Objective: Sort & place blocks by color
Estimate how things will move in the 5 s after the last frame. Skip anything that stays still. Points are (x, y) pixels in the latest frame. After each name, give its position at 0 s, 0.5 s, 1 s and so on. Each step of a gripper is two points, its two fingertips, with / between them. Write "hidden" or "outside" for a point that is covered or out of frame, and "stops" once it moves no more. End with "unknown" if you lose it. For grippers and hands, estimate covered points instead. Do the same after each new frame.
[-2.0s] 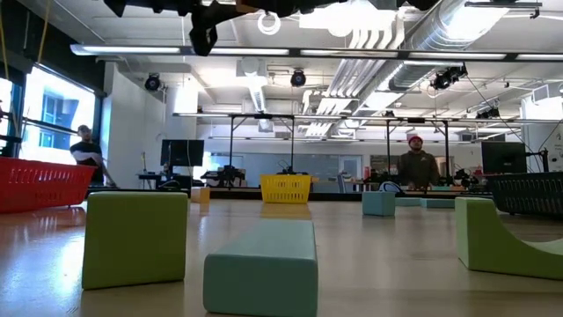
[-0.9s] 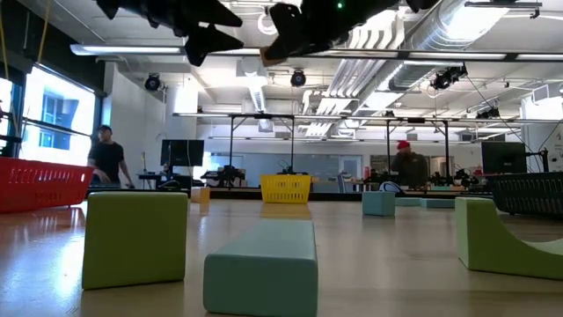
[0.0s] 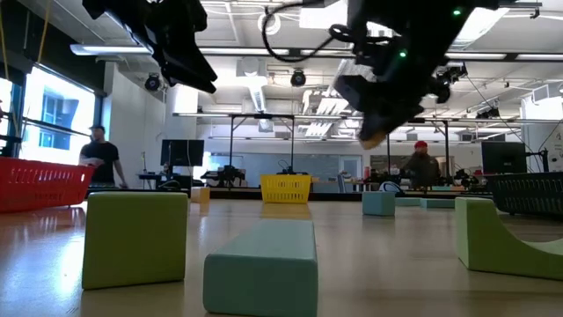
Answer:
orange wooden block: (374, 137) (470, 147) (555, 150) hidden hidden hidden hidden hidden hidden hidden hidden
robot's left gripper: (215, 90)/(216, 80) (215, 90)/(216, 80) (215, 90)/(216, 81) (211, 93)/(211, 83) (202, 93)/(197, 82) (201, 92)/(196, 81) (198, 95)/(192, 85) stops
robot's right gripper: (367, 139)/(376, 138) (475, 146)/(487, 141) (554, 149)/outside outside (520, 145)/(549, 129) (437, 122)/(457, 111) (427, 147)/(432, 138) (449, 169)/(442, 164) (448, 192)/(441, 185) (440, 198)/(437, 192) (448, 208)/(443, 204)

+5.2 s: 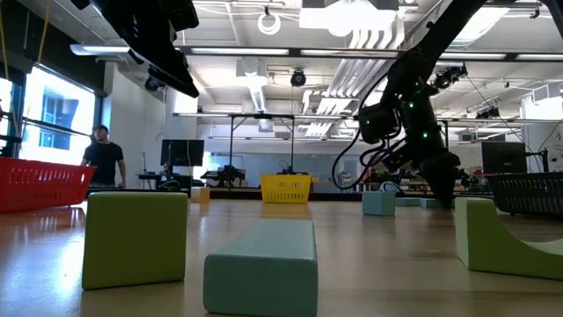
flat light blue block: (438, 203) (440, 203) (381, 170) (323, 137) (273, 99) (250, 64) (240, 53) (230, 57) (220, 62) (174, 79) (103, 106)
robot's left gripper: (198, 95)/(192, 84) (198, 95)/(192, 84) (198, 95)/(193, 84) (202, 92)/(200, 79) (217, 77)/(214, 64) (230, 60)/(228, 46) (242, 40)/(240, 23) (245, 30)/(244, 16) (239, 41)/(238, 34) (184, 98)/(186, 94) (115, 125)/(116, 124)
robot's right gripper: (449, 211)/(445, 207) (447, 207)/(446, 205) (410, 188)/(410, 187) (332, 156)/(333, 156) (270, 105)/(272, 107) (246, 69)/(250, 72) (233, 40)/(238, 46) (229, 27)/(233, 33) (229, 32)/(238, 47) (234, 47)/(244, 61) (240, 60)/(250, 72)

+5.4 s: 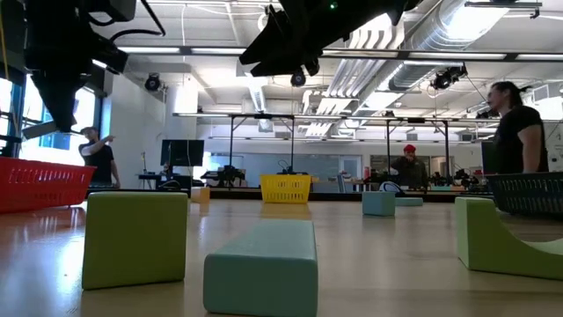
flat light blue block: (46, 128) (34, 146) (49, 165) hidden hidden hidden hidden hidden hidden hidden hidden
robot's left gripper: (63, 128)/(64, 130) (54, 138)/(55, 140) (59, 137)/(60, 140) (76, 139)/(76, 141) (95, 138)/(93, 139) (100, 137)/(98, 138) (106, 137)/(105, 137) (108, 136)/(107, 136) (114, 135)/(114, 135) (127, 132)/(127, 130) (126, 133)/(127, 130)
robot's right gripper: (241, 63)/(251, 74) (242, 65)/(253, 76) (263, 93)/(277, 98) (294, 127)/(310, 129) (323, 151)/(339, 153) (344, 161)/(361, 162) (359, 169)/(376, 172) (381, 166)/(396, 169) (429, 145)/(438, 157) (412, 11)/(415, 73) outside/(409, 8)

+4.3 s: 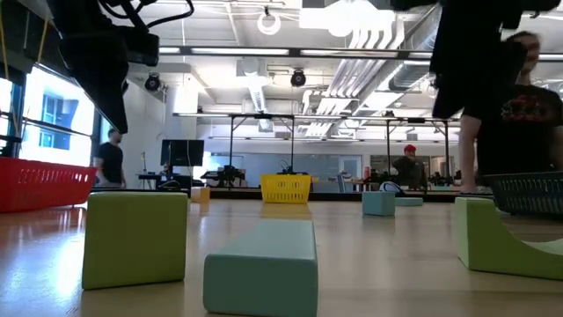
green arch block: (531, 241) (531, 241) (531, 241) (531, 241) (533, 242) (520, 240) (390, 188) (286, 132) (279, 122) hidden hidden
robot's left gripper: (125, 133)/(126, 131) (127, 132)/(127, 130) (125, 133)/(127, 130) (125, 133)/(127, 130) (126, 133)/(128, 130) (126, 133)/(128, 130) (131, 131)/(131, 130) (148, 123)/(150, 124) (171, 115)/(174, 114) (181, 113)/(187, 116) (172, 126)/(181, 128)
robot's right gripper: (430, 79)/(433, 116) outside/(415, 43) (482, 62)/(459, 103) outside/(538, 193) outside/(559, 241) outside (379, 210)/(385, 206) (282, 131)/(291, 130) (279, 132)/(286, 131) (287, 138)/(294, 139) (281, 160)/(288, 162)

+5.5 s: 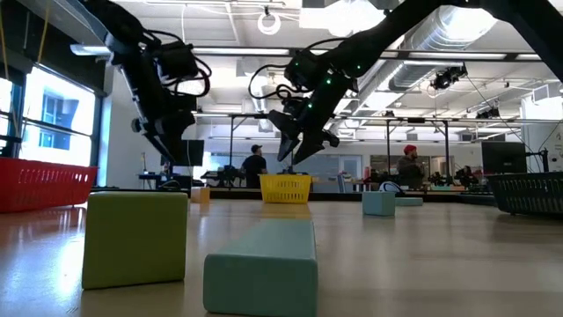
orange rectangular block: (201, 195) (201, 195) (201, 195) (201, 195) (201, 195) (204, 195) (210, 192) (221, 187) (240, 176) (264, 158) (286, 138)
robot's left gripper: (172, 159)/(179, 161) (197, 156)/(196, 159) (199, 163)/(193, 168) (196, 183)/(190, 189) (200, 195)/(194, 201) (204, 196)/(199, 201) (205, 198)/(204, 199) (211, 195)/(210, 196) (234, 184)/(233, 184) (262, 167)/(262, 166) (286, 142)/(286, 142)
robot's right gripper: (279, 160)/(292, 163) (277, 134)/(289, 139) (273, 125)/(285, 131) (273, 127)/(285, 132) (273, 127)/(286, 133) (274, 127)/(286, 133) (274, 128)/(286, 133) (270, 129)/(281, 135) (265, 127)/(273, 128) (279, 129)/(286, 125) (287, 123)/(296, 119)

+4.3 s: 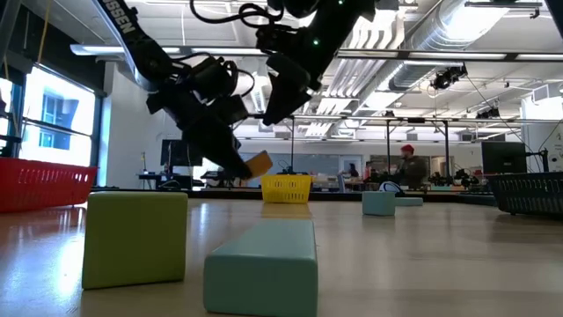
orange rectangular block: (255, 166) (277, 146) (299, 126) (306, 121) (308, 121) (323, 129) (360, 128) (402, 120) (429, 113) (473, 116) (536, 129)
robot's left gripper: (250, 176)/(249, 176) (278, 152)/(277, 152) (296, 132)/(296, 132) (301, 129)/(300, 129) (300, 131)/(299, 131) (296, 138)/(295, 137) (273, 168)/(271, 167) (261, 178)/(260, 181) (259, 178)/(260, 181) (258, 180)/(258, 183) (256, 181)/(256, 184)
robot's right gripper: (267, 125)/(274, 123) (287, 126)/(295, 122) (293, 127)/(304, 123) (296, 128)/(301, 126) (296, 128)/(301, 127) (314, 135)/(319, 133) (360, 134)/(365, 130) (405, 124)/(410, 118) (413, 109)/(419, 103) (474, 120)/(482, 114) (547, 140)/(561, 138)

